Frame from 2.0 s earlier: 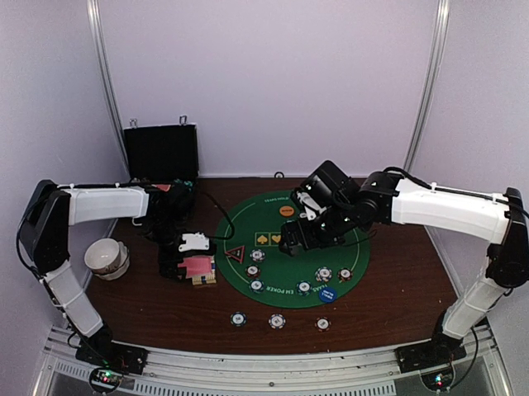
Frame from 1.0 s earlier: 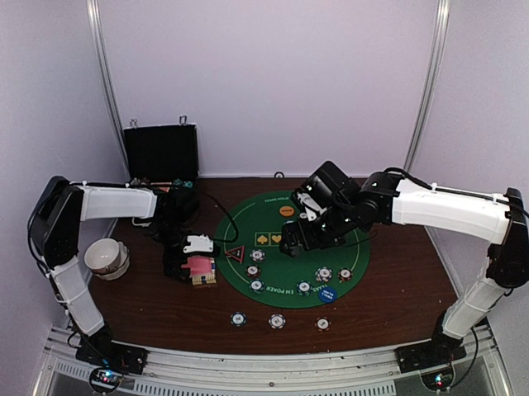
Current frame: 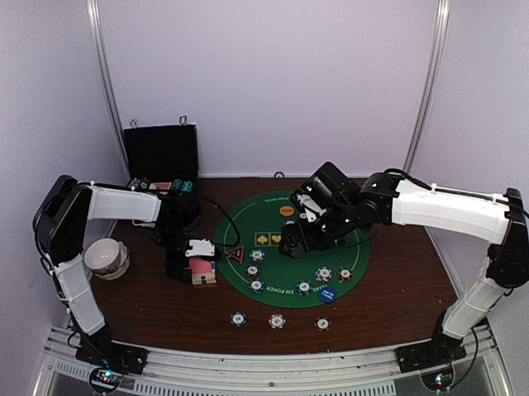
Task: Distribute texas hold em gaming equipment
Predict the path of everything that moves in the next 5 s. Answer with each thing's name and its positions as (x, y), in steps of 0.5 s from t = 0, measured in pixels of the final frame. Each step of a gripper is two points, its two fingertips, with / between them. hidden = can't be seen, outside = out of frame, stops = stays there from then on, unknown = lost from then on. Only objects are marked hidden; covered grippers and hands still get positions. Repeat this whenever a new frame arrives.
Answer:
red-backed card deck: (200, 266) (201, 266) (200, 266) (198, 257) (199, 242) (202, 238) (204, 238) (204, 238) (203, 239) stops
red-backed playing card: (200, 266) (201, 265) (200, 264) (198, 256) (199, 240) (202, 236) (204, 236) (204, 237) (203, 238) stops
robot's left gripper: (189, 260)/(188, 282) (189, 262)/(188, 277) (188, 261)/(187, 278) (186, 254)/(185, 271) (189, 237)/(188, 255) (191, 235)/(190, 254) (193, 236)/(192, 255) (194, 236)/(193, 255) (192, 236)/(191, 256) (197, 222)/(197, 253) (201, 225)/(201, 256)
robot's right gripper: (281, 251)/(313, 244) (281, 253)/(312, 246) (279, 254)/(310, 249) (271, 253)/(301, 251) (243, 252)/(266, 263) (223, 241)/(238, 258) (214, 236)/(224, 254) (205, 233)/(213, 251) (201, 237)/(203, 242) (205, 243)/(206, 247) (205, 241)/(206, 244)

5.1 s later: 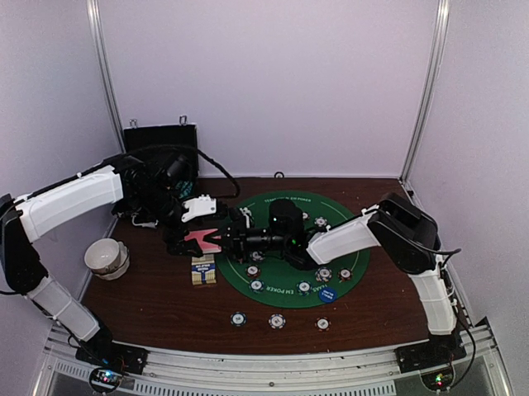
red-backed card deck: (203, 243) (204, 241) (205, 240) (205, 240) (206, 241) (205, 241) (205, 242) (204, 240) (202, 242) (200, 244) (191, 239)
red-backed playing card: (203, 241) (204, 239) (205, 238) (205, 238) (206, 239) (206, 239) (206, 239) (206, 238) (208, 239) (213, 235) (243, 220)
red-backed playing card: hidden hidden hidden hidden hidden hidden hidden hidden hidden (199, 242) (189, 237)
robot's left gripper: (201, 225)/(201, 256) (202, 228)/(202, 258) (202, 234)/(202, 254) (203, 234)/(202, 255) (202, 236)/(201, 256) (202, 236)/(201, 256) (202, 236)/(202, 256) (201, 234)/(201, 254) (198, 236)/(198, 256) (195, 238)/(195, 259) (185, 232)/(186, 253)
robot's right gripper: (205, 241)/(205, 244) (204, 239)/(205, 243) (205, 240)/(206, 243) (200, 237)/(204, 250) (201, 243)/(207, 254) (207, 242)/(216, 254) (200, 238)/(209, 251) (210, 238)/(218, 248) (219, 240)/(222, 243) (225, 235)/(225, 235) (250, 222)/(250, 222)

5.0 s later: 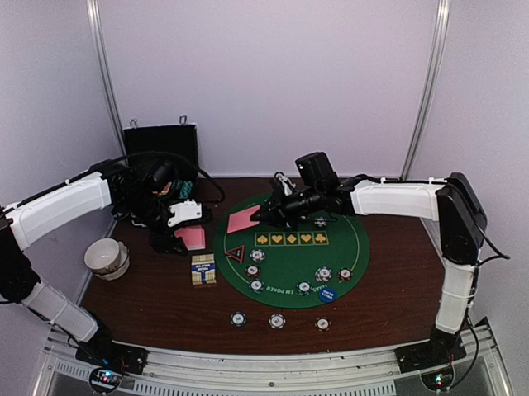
red-backed playing card: (246, 219) (232, 227) (231, 239) stops
red-backed playing card: (188, 237) (184, 234) (186, 236) (189, 236) (194, 230) (195, 229) (195, 229) (196, 229) (199, 228) (203, 227) (216, 221)
robot's left gripper: (185, 232)/(186, 253) (182, 230)/(183, 251) (182, 231)/(184, 252) (186, 233)/(188, 253) (191, 228)/(194, 248) stops
robot's right gripper: (251, 221)/(251, 221) (236, 228)/(236, 228) (236, 235)/(246, 242) (239, 203)/(257, 215) (218, 231)/(237, 245) (204, 229)/(220, 244) (192, 226)/(208, 243) (191, 230)/(205, 245) (204, 227)/(214, 238) (211, 228)/(215, 232) (216, 224)/(216, 224)

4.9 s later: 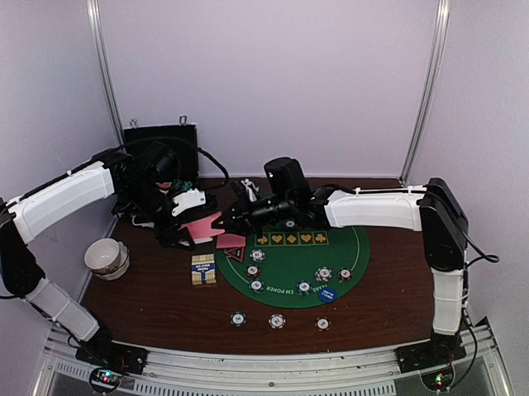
red-backed playing card: (204, 226) (246, 208) (297, 187) (298, 198) (297, 206) (297, 208) (297, 208) hidden hidden hidden hidden
robot's right gripper: (214, 227)/(214, 227) (252, 206)/(252, 206) (302, 186)/(302, 186) (303, 200)/(303, 200) (302, 198)/(314, 206) (279, 191)/(298, 203) (227, 230)/(244, 244) (205, 230)/(220, 246) (204, 229)/(218, 244) (216, 224)/(230, 239) (192, 225)/(206, 241)

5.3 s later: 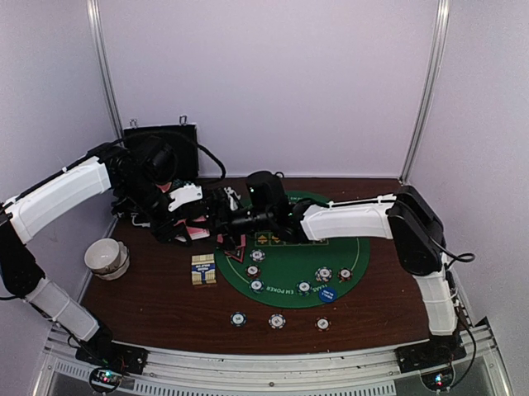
red-backed playing card: (193, 226) (195, 226) (198, 225) (200, 224) (217, 218) (259, 231) (292, 272) (299, 272) stops
robot's right gripper: (187, 224)/(200, 240) (185, 226)/(196, 242) (201, 222)/(211, 235) (209, 219)/(211, 222) (220, 218)/(220, 218) (281, 229)/(281, 229) (302, 269)/(302, 269) (306, 266)/(306, 266) (303, 257)/(312, 260) (296, 235)/(316, 240) (221, 228)/(238, 242)

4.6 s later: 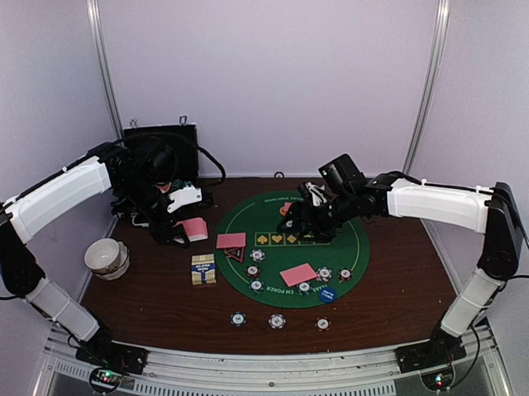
red-backed playing card: (190, 228) (191, 227) (191, 227) (192, 227) (195, 227) (202, 227) (211, 225) (224, 217) (231, 223) (233, 233) (231, 237)
robot's right gripper: (277, 231)/(297, 239) (210, 227)/(227, 243) (194, 219)/(208, 238) (184, 226)/(198, 244) (194, 227)/(206, 242) (204, 226)/(211, 235) (210, 229)/(212, 231) (226, 214)/(226, 214) (239, 211)/(239, 211) (234, 229)/(234, 229) (236, 230)/(242, 234)

